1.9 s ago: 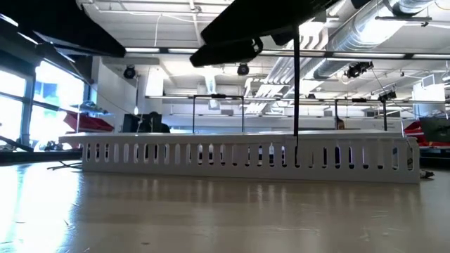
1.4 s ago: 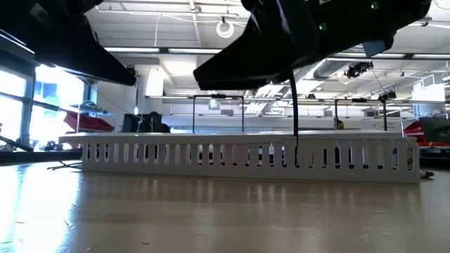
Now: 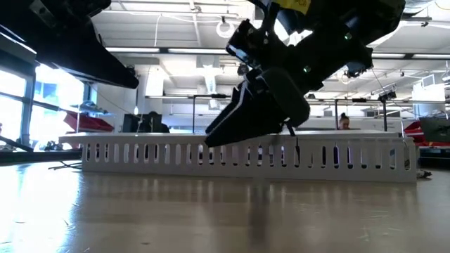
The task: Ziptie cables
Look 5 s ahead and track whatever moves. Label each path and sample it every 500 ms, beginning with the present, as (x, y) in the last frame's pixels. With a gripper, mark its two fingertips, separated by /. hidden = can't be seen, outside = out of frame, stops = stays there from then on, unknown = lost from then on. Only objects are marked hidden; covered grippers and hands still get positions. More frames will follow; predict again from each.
gray slotted cable duct: (249, 159) (248, 159) (276, 158) (281, 158) (281, 158) (281, 158) (281, 158) (280, 158) (275, 158) (257, 156) (246, 155)
long gray duct cover: (231, 136) (230, 136) (243, 109) (245, 109) (275, 90) (311, 90) (332, 99) (344, 103) (355, 96) (314, 81) (275, 83)
black zip tie: (276, 126) (274, 122) (279, 91) (272, 69) (272, 66) (272, 65) (272, 64) (268, 80) (287, 77) (328, 76) (353, 74)
bundle of colored wires: (241, 162) (240, 162) (270, 162) (276, 162) (276, 162) (276, 162) (276, 162) (275, 162) (269, 162) (244, 162) (229, 162)
robot's left gripper: (138, 84)/(138, 84) (139, 82)/(139, 82) (141, 77)/(141, 77) (141, 77)/(141, 77) (142, 75)/(142, 75) (149, 73)/(149, 73) (188, 104)/(188, 104) (174, 128)/(172, 128) (159, 164)/(158, 163) (169, 123)/(170, 117) (163, 84)/(162, 75)
robot's right gripper: (206, 144)/(206, 133) (211, 146)/(212, 140) (222, 111)/(223, 108) (224, 118)/(225, 114) (231, 94)/(236, 92) (285, 95)/(289, 94) (331, 106)/(330, 106) (362, 106)/(352, 107) (378, 101)/(361, 102) (328, 70)/(315, 76) (271, 91)/(261, 96)

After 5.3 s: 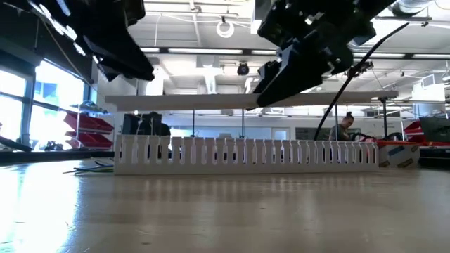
gray slotted cable duct: (246, 155) (246, 155) (246, 155) (246, 155) (246, 155) (246, 156) (248, 156) (252, 157) (252, 157) stops
long gray duct cover: (253, 100) (248, 117) (247, 119) (246, 121) (245, 123) (245, 126) (248, 129) (251, 133) (251, 136) (250, 136) (254, 138)
black zip tie: (352, 74) (352, 74) (354, 74) (355, 73) (356, 72) (357, 72) (362, 71) (369, 68) (371, 65) (380, 65) (366, 102)
robot's left gripper: (154, 79)/(154, 73) (158, 105)/(158, 105) (160, 108)/(160, 108) (160, 110)/(160, 110) (159, 110)/(159, 110) (157, 113)/(157, 113) (157, 137)/(157, 137) (154, 140)/(154, 140) (177, 99)/(177, 99) (217, 139)/(217, 139) (213, 151)/(213, 150)
robot's right gripper: (257, 106)/(246, 108) (252, 122)/(242, 122) (252, 130)/(242, 129) (252, 130)/(242, 130) (253, 130)/(242, 130) (254, 131)/(242, 131) (258, 134)/(246, 134) (263, 144)/(250, 143) (262, 148)/(250, 148) (260, 148)/(248, 148) (267, 147)/(252, 146)

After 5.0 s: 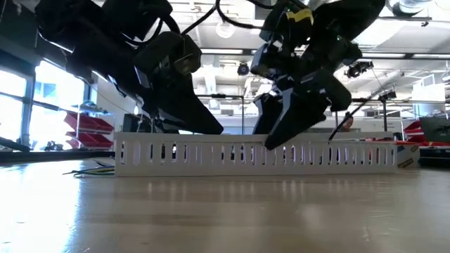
gray slotted cable duct: (255, 157) (255, 157) (247, 157) (245, 157) (245, 157) (244, 157) (243, 157) (243, 157) (242, 152) (236, 151) (232, 157)
long gray duct cover: (254, 138) (254, 138) (245, 137) (243, 136) (243, 136) (243, 136) (242, 136) (241, 136) (239, 131) (234, 130) (231, 138)
black zip tie: (366, 102) (381, 94) (366, 80) (372, 71) (379, 136) (383, 152) (386, 151) (361, 133) (379, 144) (385, 152) (381, 167)
bundle of colored wires: (236, 162) (236, 162) (226, 162) (224, 162) (224, 162) (221, 162) (217, 162) (215, 162) (213, 157) (207, 157) (204, 162)
robot's left gripper: (213, 151)/(213, 150) (212, 151)/(212, 151) (210, 134)/(210, 134) (215, 94)/(215, 94) (218, 103)/(218, 103) (223, 98)/(223, 98) (229, 89)/(229, 89) (238, 72)/(238, 72) (238, 72)/(238, 72) (238, 74)/(238, 74) (255, 82)/(255, 82)
robot's right gripper: (267, 147)/(252, 146) (293, 111)/(280, 113) (326, 120)/(314, 124) (301, 99)/(289, 102) (311, 146)/(284, 139) (315, 154)/(291, 143) (308, 150)/(293, 142) (321, 137)/(293, 130) (324, 154)/(298, 143) (314, 150)/(301, 144) (313, 147)/(299, 140)

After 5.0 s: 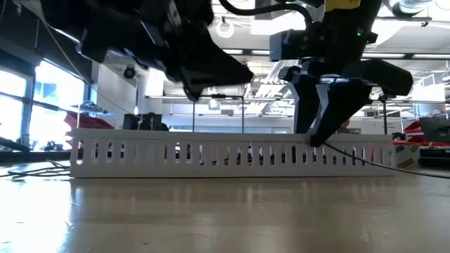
gray slotted cable duct: (232, 157) (231, 158) (230, 158) (228, 157) (228, 157) (230, 157) (247, 156) stops
long gray duct cover: (231, 138) (230, 138) (229, 138) (228, 138) (227, 139) (229, 141) (247, 141) stops
black zip tie: (381, 167) (379, 168) (377, 169) (375, 172) (371, 175) stops
bundle of colored wires: (204, 162) (203, 162) (204, 162) (202, 162) (205, 161) (212, 160) (238, 160) stops
robot's left gripper: (255, 82)/(255, 82) (272, 146)/(272, 146) (269, 146)/(269, 146) (282, 111)/(282, 111) (233, 90)/(233, 90) (210, 158)/(210, 158) (221, 102)/(221, 102) (176, 32)/(176, 32) (141, 47)/(141, 47) (118, 49)/(118, 49) (115, 67)/(115, 67)
robot's right gripper: (313, 147)/(299, 140) (316, 132)/(299, 125) (328, 70)/(322, 72) (338, 149)/(338, 149) (309, 101)/(309, 101) (320, 151)/(320, 151) (314, 115)/(314, 115) (353, 56)/(353, 56) (397, 23)/(397, 23) (399, 30)/(399, 30) (391, 36)/(391, 36)

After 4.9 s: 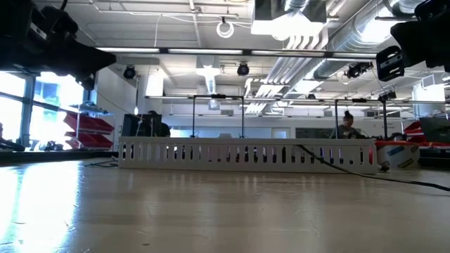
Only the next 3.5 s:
robot's left gripper: (115, 60)/(115, 60) (116, 74)/(116, 74) stops
robot's right gripper: (393, 30)/(393, 30) (371, 53)/(371, 53) stops

